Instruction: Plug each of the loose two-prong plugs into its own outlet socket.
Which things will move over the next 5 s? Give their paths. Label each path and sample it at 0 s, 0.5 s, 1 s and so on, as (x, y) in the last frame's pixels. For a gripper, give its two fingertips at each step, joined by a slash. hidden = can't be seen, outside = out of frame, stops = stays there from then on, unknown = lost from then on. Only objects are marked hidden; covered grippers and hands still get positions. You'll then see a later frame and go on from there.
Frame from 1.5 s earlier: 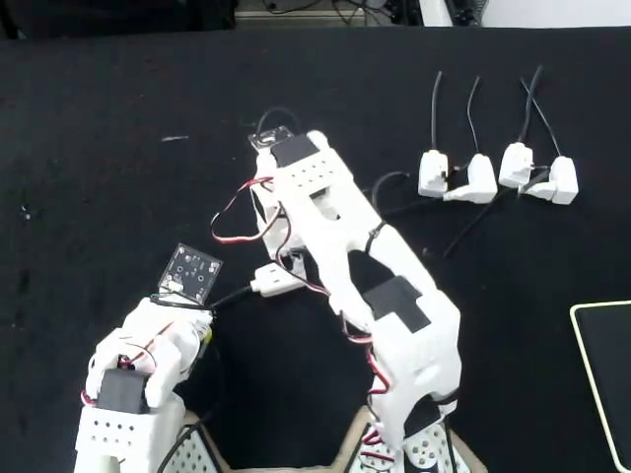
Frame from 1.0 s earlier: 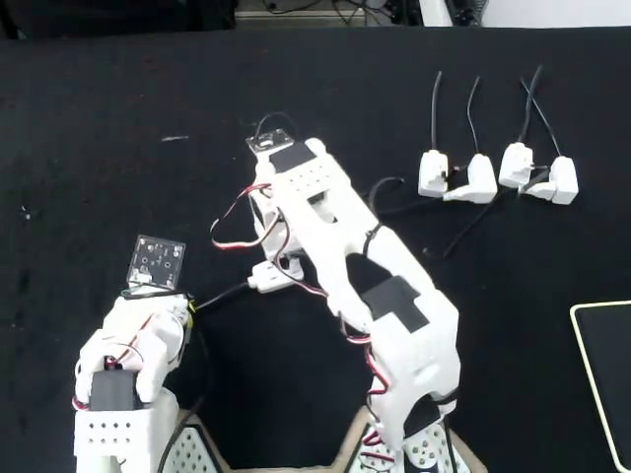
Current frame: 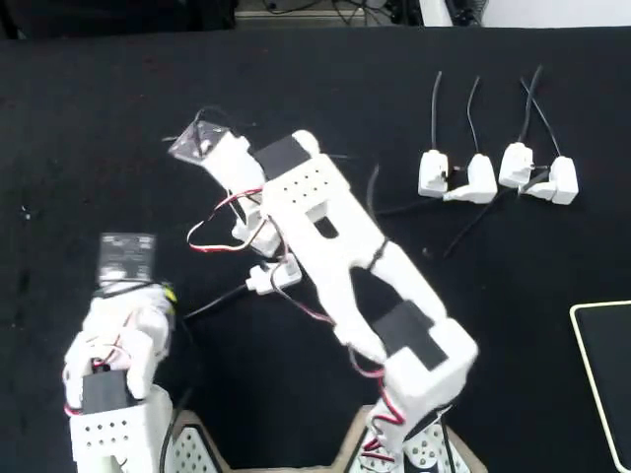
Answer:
white plug with black cord: (272, 278) (292, 282) (311, 286) (339, 272) (366, 211) (372, 192) (384, 193) stops
white socket with black cord: (286, 261) (302, 262) (318, 263) (347, 247) (385, 192) (393, 176) (402, 179) stops
joined white plug and socket: (433, 174) (433, 174) (433, 174) (433, 174) hidden hidden hidden hidden hidden hidden (458, 169)
left gripper: (156, 287)/(171, 289) (121, 286)/(135, 284) (87, 285)/(99, 280) (59, 284)/(71, 277) (62, 282)/(74, 276) (63, 281)/(76, 275) (63, 281)/(76, 275) (63, 281)/(76, 275) (64, 280)/(77, 274) (75, 279)/(88, 275) (103, 274)/(117, 271)
right gripper: (275, 266)/(298, 252) (291, 268)/(314, 254) (307, 270)/(329, 256) (336, 253)/(359, 241) (375, 194)/(399, 188) (382, 176)/(407, 173) (391, 177)/(416, 176) (390, 178)/(425, 177) (400, 172)/(434, 170) (403, 184)/(433, 182) (395, 225)/(417, 222)

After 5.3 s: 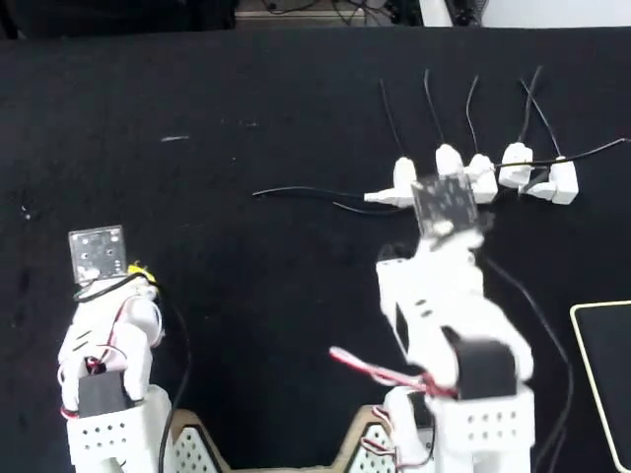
left gripper: (122, 267)/(136, 264) (140, 289)/(154, 288) (160, 318)/(175, 318) (141, 324)/(156, 321) (145, 323)/(160, 321) (154, 321)/(169, 320) (164, 319)/(178, 318) stops
right gripper: (387, 248)/(406, 245) (382, 273)/(397, 271) (380, 309)/(394, 307) (380, 316)/(395, 314) (384, 316)/(398, 315) (387, 317)/(401, 315) stops

